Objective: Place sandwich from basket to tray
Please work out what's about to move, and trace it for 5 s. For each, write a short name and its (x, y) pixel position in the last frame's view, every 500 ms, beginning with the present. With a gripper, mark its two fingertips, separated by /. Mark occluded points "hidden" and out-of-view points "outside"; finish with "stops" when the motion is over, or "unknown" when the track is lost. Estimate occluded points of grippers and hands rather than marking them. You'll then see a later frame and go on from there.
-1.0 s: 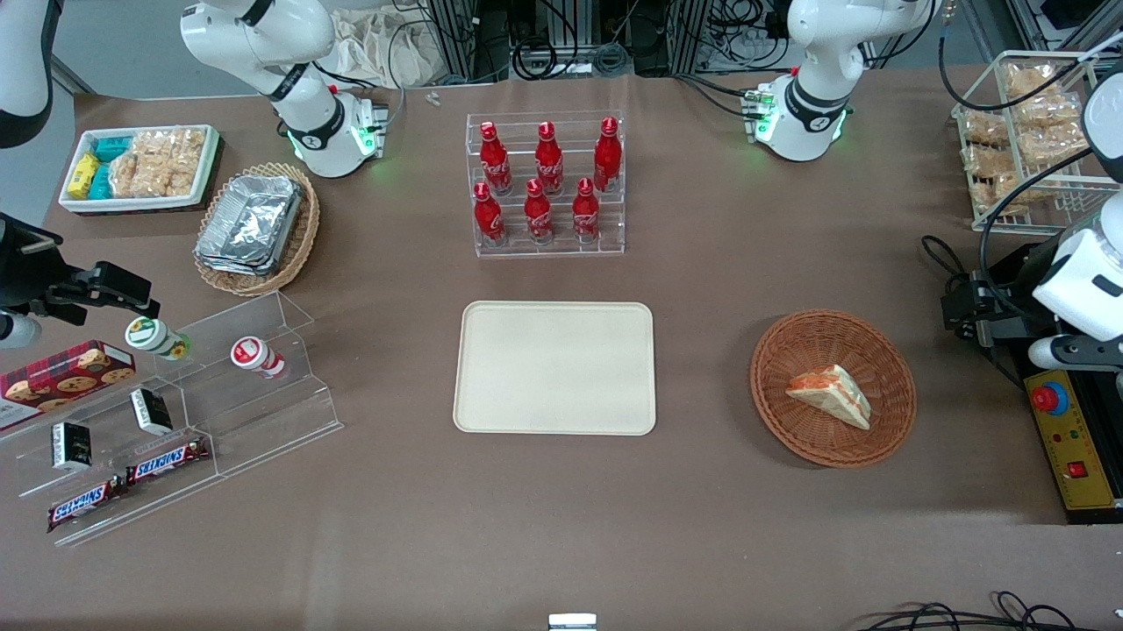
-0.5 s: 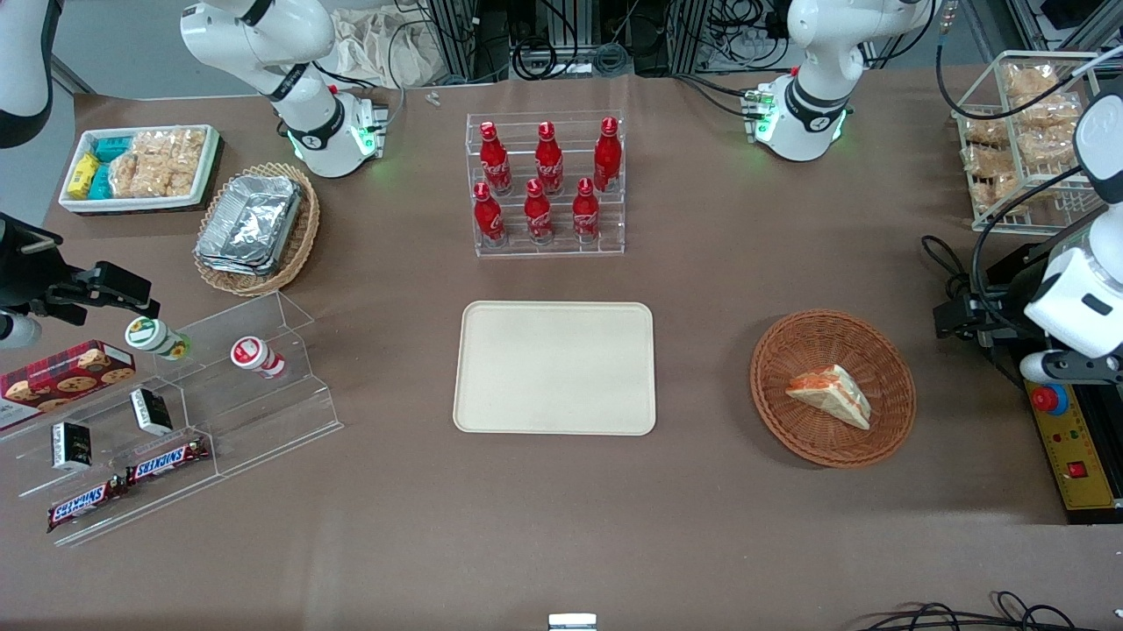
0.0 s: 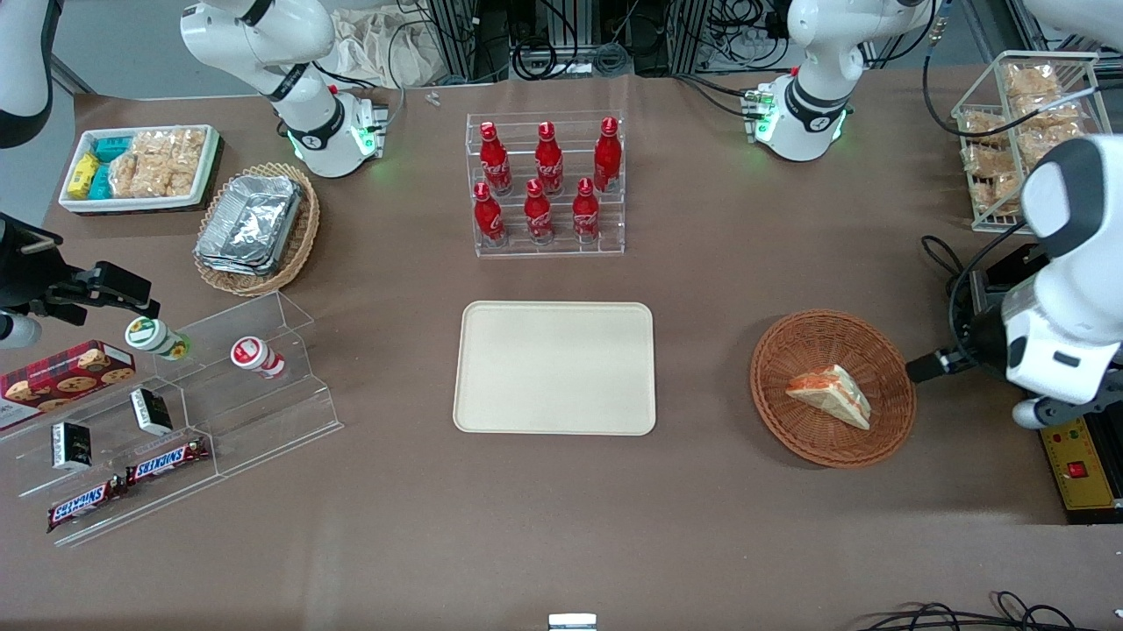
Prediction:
wrapped triangular sandwich: (833, 394) (833, 394) (833, 394) (833, 394) (833, 394) (833, 397) (830, 406) (853, 404) (790, 384) hidden hidden
gripper: (915, 388)/(968, 365) (872, 419)/(900, 377) (847, 425)/(872, 383) (838, 422)/(863, 381) (837, 417)/(862, 377) (828, 420)/(852, 381) (834, 421)/(842, 406) (857, 416)/(865, 405) (773, 388)/(783, 382) (651, 361)/(662, 358) (625, 354)/(635, 353)

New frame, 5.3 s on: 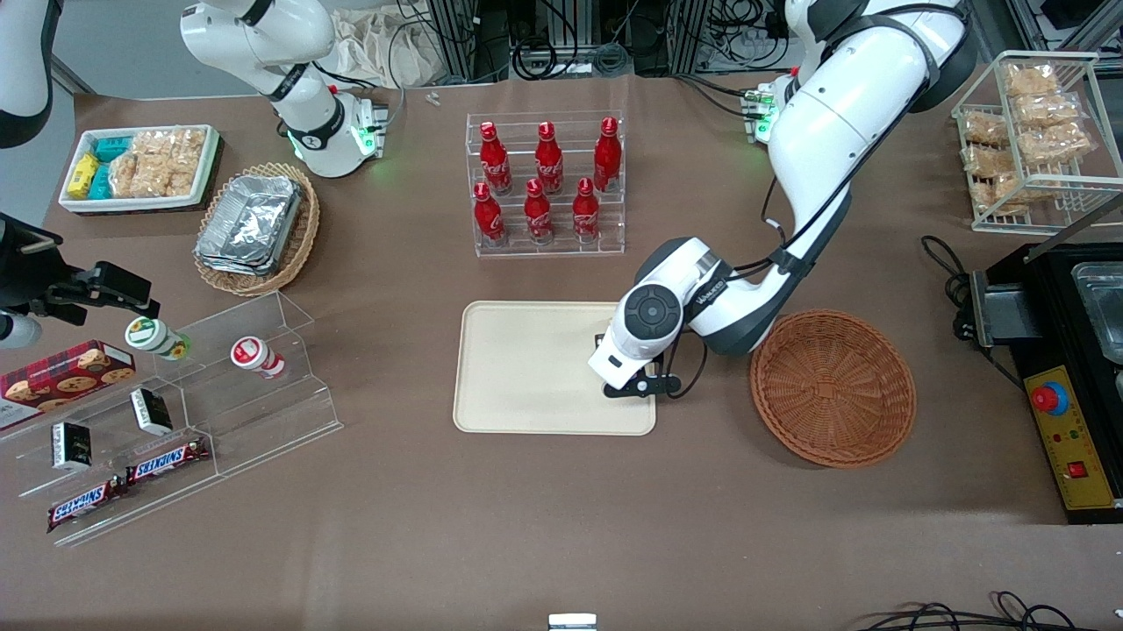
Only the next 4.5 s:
gripper: (624, 352)/(633, 351) (628, 355)/(638, 354) (630, 357)/(639, 356) (629, 359)/(638, 359) (625, 360)/(635, 360) (601, 358)/(640, 356) (619, 390)/(667, 379) (694, 408)/(746, 383) (790, 388)/(842, 355) (876, 348)/(938, 331)

